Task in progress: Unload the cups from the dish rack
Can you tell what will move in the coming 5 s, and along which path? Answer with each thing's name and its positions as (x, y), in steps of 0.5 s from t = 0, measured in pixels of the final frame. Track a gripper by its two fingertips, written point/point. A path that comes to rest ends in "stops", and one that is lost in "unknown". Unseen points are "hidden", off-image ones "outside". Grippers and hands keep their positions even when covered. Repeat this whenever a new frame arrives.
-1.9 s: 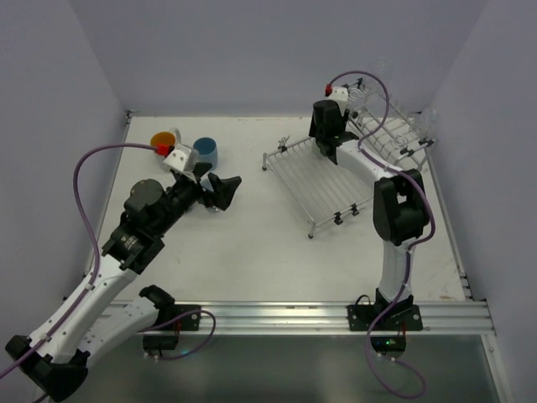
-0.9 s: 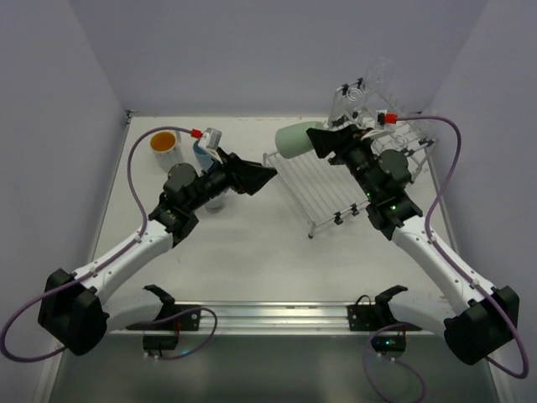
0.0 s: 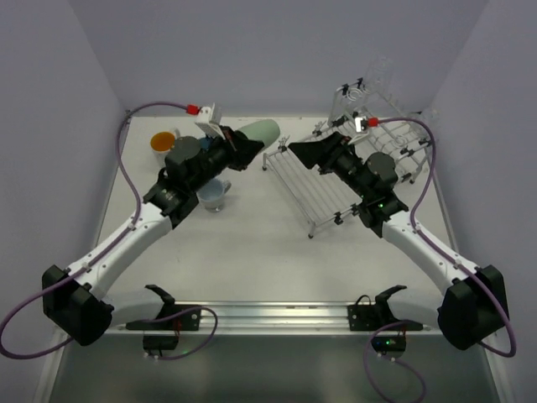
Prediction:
green cup: (258, 135) hidden (150, 171) (147, 184) (144, 190) stops
robot's left gripper: (261, 142)/(261, 142) (191, 149)/(191, 149) (159, 167)/(159, 167) (159, 182)/(159, 182) (149, 189)/(160, 186) (134, 179)/(162, 170) (157, 126)/(187, 122) (212, 174)/(233, 185) (225, 177)/(246, 191) stops
robot's right gripper: (290, 144)/(302, 146) (292, 128)/(312, 125) (292, 138)/(313, 134) (292, 139)/(313, 135) (289, 141)/(310, 136) (288, 141)/(309, 137) (305, 133)/(331, 128) (331, 65)/(366, 67) (367, 59)/(400, 64) (367, 62)/(398, 67) (364, 59)/(395, 63)

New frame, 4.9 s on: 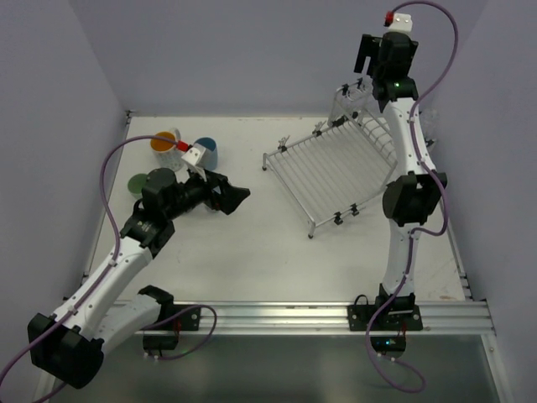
large clear glass: hidden hidden hidden hidden (384, 59) (323, 103) (281, 137) (284, 139) (281, 140) (279, 140) (244, 177)
robot's left gripper: (228, 178)/(249, 191) (227, 177)/(248, 190) (227, 177)/(248, 190) (226, 177)/(248, 189) (229, 173)/(250, 183) (241, 152)/(253, 158) (252, 142)/(259, 144) (269, 151)/(274, 153) (269, 148)/(271, 152) (276, 148)/(276, 148) (243, 172)/(243, 172)
robot's right gripper: (365, 60)/(396, 64) (366, 58)/(394, 62) (367, 59)/(395, 63) (369, 62)/(392, 66) (375, 45)/(399, 50) (316, 76)/(329, 81) (284, 118)/(290, 118) (286, 121)/(290, 121) (283, 124)/(287, 124) (280, 130)/(284, 129) (288, 132)/(301, 131)

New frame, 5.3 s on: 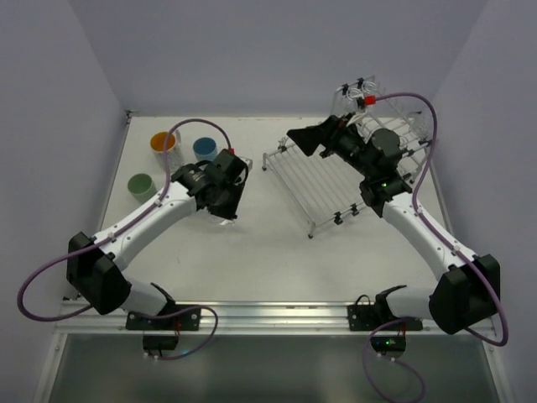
large clear glass: (221, 209) (218, 221) stops
small clear glass: (426, 123) (426, 123) hidden hidden hidden hidden hidden hidden (324, 141) (301, 157) (289, 160)
robot's left gripper: (231, 217)/(231, 217) (231, 225)/(231, 225) (220, 225)/(234, 233) (214, 187)/(243, 198) (217, 170)/(245, 181) (224, 174)/(251, 187) (226, 173)/(253, 187) (229, 174)/(255, 188) (267, 166)/(282, 175) (284, 162)/(292, 166) (293, 160)/(294, 161)
robot's right gripper: (289, 132)/(305, 128) (289, 134)/(306, 131) (296, 134)/(316, 130) (365, 119)/(397, 128) (415, 108)/(449, 123) (415, 110)/(448, 121) (416, 115)/(437, 121) (421, 101)/(441, 108) (322, 130)/(330, 132) (304, 144)/(308, 143) (294, 148)/(297, 148)

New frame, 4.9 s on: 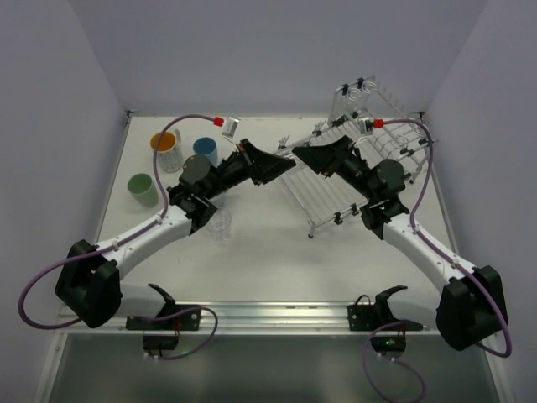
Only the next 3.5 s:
small clear glass: (290, 160) (281, 166) (266, 188) (251, 217) stops
robot's left gripper: (293, 160)/(294, 161) (290, 154)/(290, 154) (264, 216)/(264, 216) (253, 223)/(253, 223) (256, 225)/(259, 228) (247, 214)/(268, 232) (227, 147)/(260, 160) (174, 154)/(211, 160)
robot's right gripper: (294, 149)/(298, 148) (292, 151)/(302, 149) (318, 134)/(343, 132) (321, 136)/(347, 135) (322, 136)/(348, 134) (326, 136)/(353, 134) (369, 139)/(396, 140) (381, 151)/(408, 149)

